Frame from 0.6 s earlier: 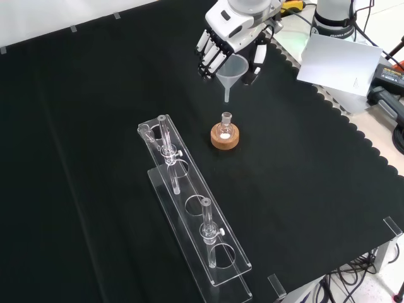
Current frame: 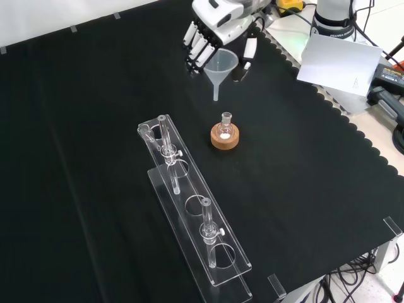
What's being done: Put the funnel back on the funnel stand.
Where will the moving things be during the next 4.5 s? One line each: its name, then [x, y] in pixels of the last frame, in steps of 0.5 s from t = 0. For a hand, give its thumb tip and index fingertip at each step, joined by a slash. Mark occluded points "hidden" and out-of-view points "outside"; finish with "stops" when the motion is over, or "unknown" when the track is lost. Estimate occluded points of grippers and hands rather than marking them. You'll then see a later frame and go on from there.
translucent plastic funnel: [219, 69] [202, 69] [183, 71] [165, 82] [158, 98] [158, 103] [159, 111] [157, 120] [157, 124] [158, 124]
five-fingered robot hand: [236, 79]/[198, 72] [220, 80]/[178, 73] [202, 83]/[158, 75] [185, 94]/[139, 87] [178, 109]/[131, 104] [177, 114]/[131, 110] [179, 121]/[134, 119] [180, 124]/[134, 127] [190, 120]/[136, 126] [208, 103]/[148, 107]

